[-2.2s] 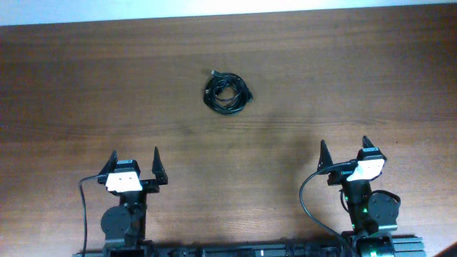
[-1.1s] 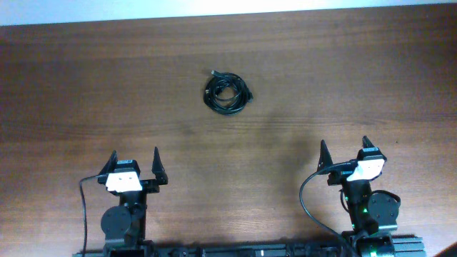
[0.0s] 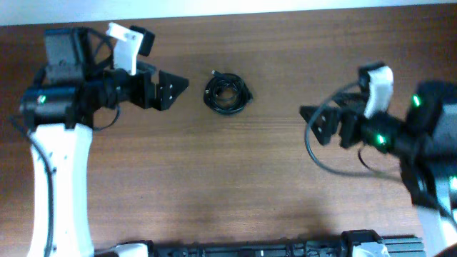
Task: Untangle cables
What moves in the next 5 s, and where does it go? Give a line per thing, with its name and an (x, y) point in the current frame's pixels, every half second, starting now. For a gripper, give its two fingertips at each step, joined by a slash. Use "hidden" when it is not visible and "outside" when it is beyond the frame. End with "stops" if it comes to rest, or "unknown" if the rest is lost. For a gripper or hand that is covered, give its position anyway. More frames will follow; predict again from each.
black cable with metal plugs: (228, 93) (228, 93) (228, 93) (224, 80) (236, 77) (262, 91) (265, 81) (262, 79) (247, 64) (193, 97) (194, 87)
black cable with metal plugs: (228, 94) (228, 94) (228, 94) (222, 97) (223, 101) (231, 105) (238, 99) (235, 100) (227, 97) (224, 100) (224, 100)
coiled black cable: (227, 94) (227, 94) (227, 94) (221, 102) (222, 108) (233, 111) (247, 109) (248, 113) (238, 108) (245, 114) (245, 114)
robot's left gripper: (153, 71)/(185, 83) (146, 89)/(176, 77) (143, 99)/(174, 86) (143, 99)/(174, 86) (143, 99)/(174, 86) (159, 99)/(186, 89) (236, 65)/(244, 97) (268, 48)/(278, 85) (266, 54)/(266, 54) outside outside
robot's right gripper: (306, 111)/(337, 99) (235, 70)/(265, 74) (223, 90)/(242, 96) (211, 31)/(211, 31) outside outside outside outside outside (284, 40)/(316, 52) (204, 78)/(232, 78)

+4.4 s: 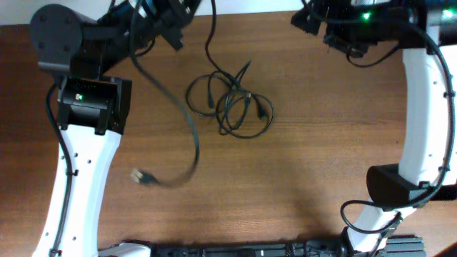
black cable with metal plugs: (193, 99) (194, 89) (178, 80) (150, 96) (147, 114) (147, 114) (131, 86) (111, 51) (84, 69) (107, 79) (90, 75)
robot's left gripper: outside outside outside (116, 45)/(116, 45) (139, 80)/(139, 80) (148, 87)/(148, 87) (143, 91)/(143, 91) (94, 7)/(94, 7) (23, 47)/(58, 37) (106, 69)/(130, 56) (124, 78)/(134, 70)
robot's right gripper: (293, 25)/(322, 41) (211, 84)/(239, 83) (223, 85)/(240, 86) (218, 53)/(252, 55) (162, 94)/(191, 82) (155, 96)/(168, 91) (178, 66)/(179, 66) (183, 76)/(208, 74) (190, 89)/(216, 89) (191, 96)/(217, 95) (191, 99)/(217, 97)

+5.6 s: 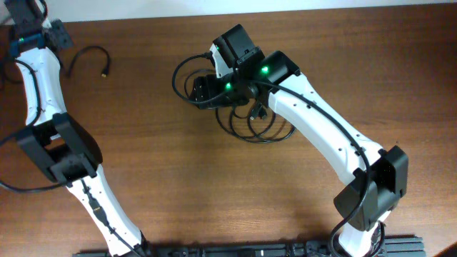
black cable with metal plugs: (57, 66) (57, 66) (57, 66) (63, 60) (59, 66) (52, 68) (49, 68) (49, 68) (50, 62) (52, 53) (56, 51)
robot's left gripper: (43, 37)/(58, 32) (38, 45)/(65, 30) (47, 76)/(58, 65) (45, 44)/(46, 29) (0, 58)/(19, 29) (80, 59)/(110, 51) (83, 59)/(115, 54) (104, 72)/(119, 70) (110, 65)/(110, 65) (82, 28)/(111, 19) (152, 59)/(168, 44)
robot's right gripper: (192, 100)/(217, 98) (193, 103)/(219, 100) (192, 101)/(218, 99) (193, 102)/(219, 100) (195, 102)/(225, 99) (236, 89)/(269, 94) stops

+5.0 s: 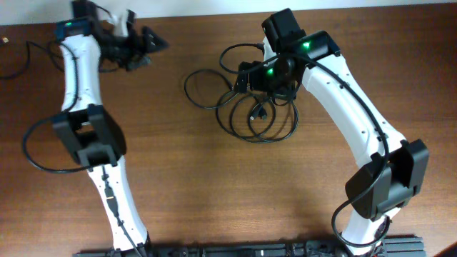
black cable with metal plugs: (241, 106) (243, 105) (246, 102) (257, 86) (205, 73) (123, 73) (69, 77) (61, 86) (56, 89) (58, 87) (61, 86)
robot's left gripper: (152, 59)/(168, 44) (182, 95)/(207, 92) (195, 85)/(195, 85) outside outside outside outside outside outside (4, 125)/(13, 115) (5, 108)/(27, 90)
robot's right gripper: (236, 89)/(269, 94) (277, 79)/(308, 94) (303, 78)/(333, 97) stops

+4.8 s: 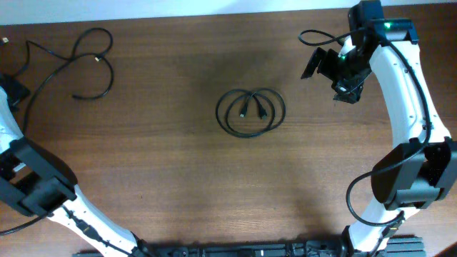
black cable with metal plugs: (61, 86) (61, 86) (49, 96) (53, 110) (57, 123) (57, 122) (61, 121) (71, 119) (73, 119) (69, 119) (68, 119)
robot's left gripper: outside/(16, 98) (74, 83)/(96, 70) (105, 87)/(114, 86) (116, 120)/(116, 120) (51, 146)/(71, 119) outside/(9, 127) (6, 142)/(7, 139) (29, 103)/(29, 103) (24, 111)/(28, 108) (84, 92)/(102, 79) (117, 105)/(135, 104)

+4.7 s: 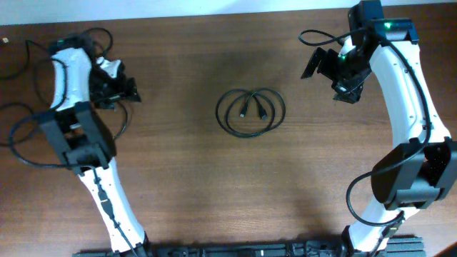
black cable with metal plugs: (68, 119) (68, 119) (67, 119) (67, 119) (67, 119) (67, 119) (67, 119) (62, 114) (58, 111) stops
robot's left gripper: (117, 107)/(140, 99) (114, 104)/(128, 104) (122, 108)/(130, 107) (115, 98)/(119, 97) (30, 143)/(57, 118) (60, 150)/(82, 127) (77, 143)/(81, 139) (51, 121)/(51, 121) (77, 84)/(93, 65) (208, 104)/(239, 103) (223, 123)/(247, 123)

